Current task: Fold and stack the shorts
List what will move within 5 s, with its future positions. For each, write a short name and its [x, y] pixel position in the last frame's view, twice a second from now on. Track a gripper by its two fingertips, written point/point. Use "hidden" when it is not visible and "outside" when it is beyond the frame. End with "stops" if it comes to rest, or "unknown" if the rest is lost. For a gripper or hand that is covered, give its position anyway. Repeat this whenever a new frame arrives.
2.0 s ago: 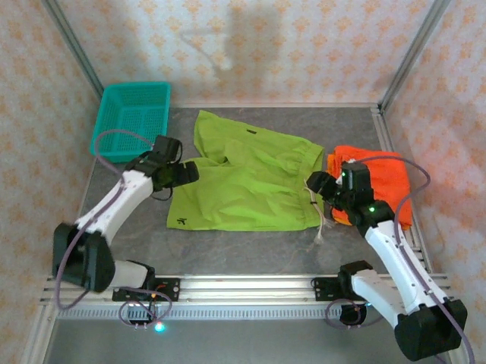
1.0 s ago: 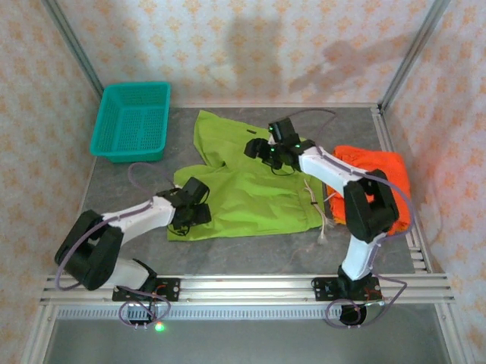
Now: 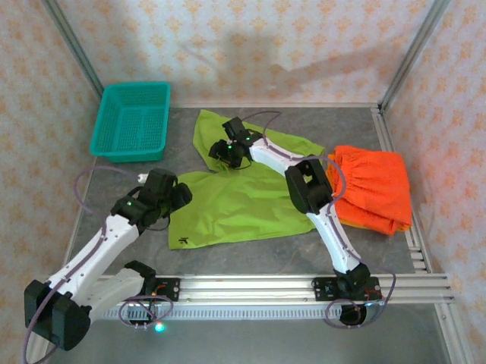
robot's left gripper: [167, 203]/[185, 193] [188, 168]/[201, 162] [196, 164]/[206, 158] [201, 157]/[209, 151] [207, 155]/[207, 155] [190, 131]/[192, 131] [159, 127]/[184, 122] [156, 184]/[178, 172] [159, 245]/[172, 232] [167, 244]/[174, 238] [172, 220]/[172, 220]
robot's right gripper: [212, 157]/[222, 162] [216, 159]/[217, 160] [220, 154]/[220, 154] [218, 147]/[218, 147] [221, 151]/[221, 151] [224, 150]/[224, 150] [223, 147]/[230, 155] [251, 143]/[267, 151] [293, 184]/[313, 194] [295, 190]/[315, 199] [304, 204]/[321, 213]

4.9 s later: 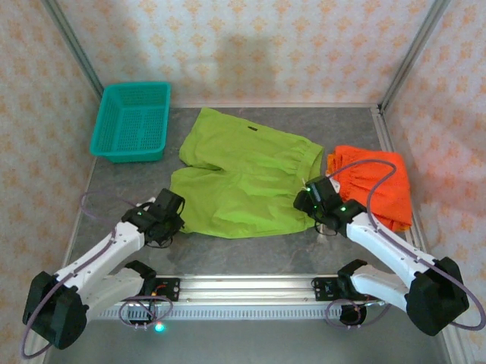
lime green shorts: [243, 180] [244, 178] [243, 175] [238, 171] [233, 166] [237, 163] [247, 161] [254, 160] stops
robot's left gripper: [172, 227]/[172, 227] [169, 215]/[169, 215] [169, 214]/[169, 214] [152, 183]/[152, 183] [145, 154]/[145, 154] [167, 133]/[167, 133] [189, 102]/[189, 102] [177, 106]/[196, 95] [175, 151]/[193, 147] [187, 158]/[201, 156] [185, 162]/[195, 162]
robot's right gripper: [301, 200]/[319, 209] [308, 214]/[327, 225] [312, 216]/[314, 217] [317, 186]/[318, 187] [321, 177]/[322, 178] [324, 164]/[325, 165] [325, 148]/[326, 149] [323, 131]/[332, 145] [279, 151]/[292, 163] [275, 163]/[289, 175] [274, 164]/[288, 176]

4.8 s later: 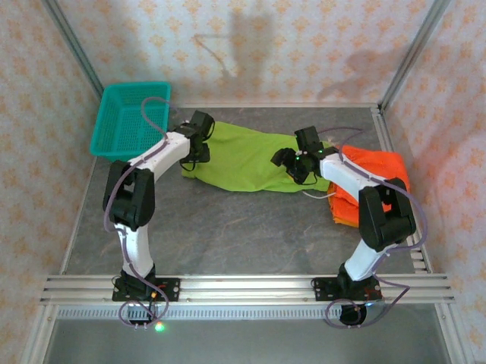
lime green shorts: [253, 158] [251, 160] [250, 161] [249, 162] [249, 162] [247, 163] [242, 171] [237, 179] [232, 187] stops
robot's left gripper: [188, 157]/[200, 157] [187, 161]/[187, 161] [173, 156]/[173, 156] [156, 155]/[179, 151] [196, 157]/[219, 149] [195, 175]/[217, 167] [168, 203]/[191, 192] [162, 186]/[185, 174] [164, 191]/[186, 179] [164, 192]/[186, 179] [165, 182]/[187, 170]
robot's right gripper: [275, 163]/[289, 175] [275, 171]/[289, 182] [282, 173]/[295, 185] [280, 171]/[293, 184] [281, 162]/[298, 178] [281, 171]/[296, 186] [265, 195]/[282, 207] [292, 168]/[318, 176] [297, 181]/[315, 186] [299, 183]/[305, 185] [302, 181]/[304, 181]

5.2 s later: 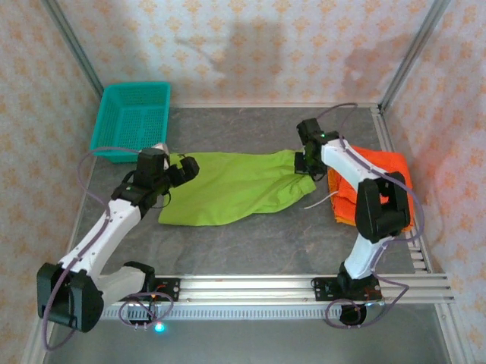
lime green shorts: [232, 186] [241, 185] [245, 187] [237, 193] [233, 195] [233, 195] [235, 195] [244, 196] [253, 196] [250, 198] [231, 201]
robot's left gripper: [170, 176]/[193, 165] [192, 177]/[209, 172] [190, 194]/[210, 189] [170, 206]/[192, 201] [167, 207]/[189, 203] [167, 206]/[189, 202] [165, 194]/[192, 187] [168, 189]/[194, 181] [186, 192]/[211, 186] [192, 200]/[217, 195] [156, 195]/[182, 188]
robot's right gripper: [305, 172]/[306, 172] [314, 161]/[316, 161] [314, 173]/[316, 173] [303, 186]/[319, 188] [298, 183]/[313, 189] [302, 185]/[305, 185] [307, 182]/[308, 182] [323, 161]/[324, 161] [320, 174]/[321, 174] [312, 184]/[313, 184] [286, 195]/[298, 197]

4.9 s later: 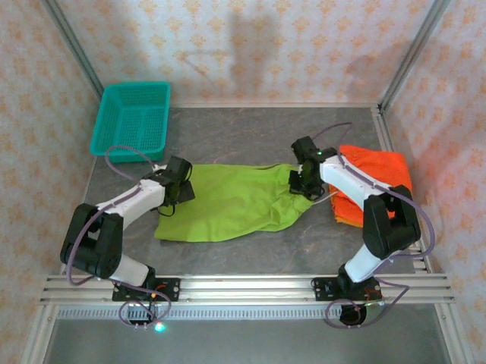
lime green shorts: [232, 201] [230, 202] [229, 202] [229, 202] [229, 204] [229, 208] [242, 212] [267, 210] [290, 207] [290, 209] [287, 214]
robot's left gripper: [158, 201]/[184, 193] [185, 176]/[213, 173] [259, 179]/[279, 183] [271, 195]/[287, 197] [275, 203]/[284, 204] [272, 202]/[283, 203] [242, 175]/[268, 176] [211, 187]/[237, 187] [209, 193]/[235, 192] [227, 203]/[240, 202] [239, 209]/[243, 208]
robot's right gripper: [295, 192]/[299, 193] [302, 187]/[320, 194] [302, 194]/[315, 200] [300, 193]/[308, 198] [298, 193]/[306, 198] [295, 190]/[296, 190] [315, 184]/[316, 184] [328, 164]/[329, 164] [346, 149]/[347, 149] [325, 154]/[325, 154] [301, 167]/[301, 166]

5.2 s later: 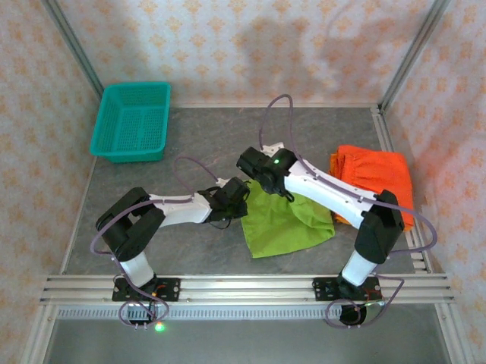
lime green shorts: [286, 216] [286, 217] [282, 214] [282, 214] [281, 214] [278, 216] [274, 217] [273, 217] [262, 214] [250, 210] [236, 208]
robot's left gripper: [239, 209]/[243, 208] [239, 209]/[243, 208] [229, 207]/[243, 202] [235, 195]/[251, 188] [253, 201]/[263, 197] [252, 202]/[256, 201] [241, 197]/[254, 194] [227, 183]/[249, 174] [261, 216]/[282, 209] [245, 226]/[264, 218] [212, 203]/[234, 195]
robot's right gripper: [289, 176]/[290, 176] [272, 196]/[273, 196] [251, 197]/[266, 201] [271, 189]/[285, 198] [269, 215]/[279, 219] [258, 229]/[263, 231] [246, 224]/[256, 227] [278, 195]/[302, 203] [296, 190]/[318, 203] [291, 196]/[312, 209] [285, 193]/[306, 203]

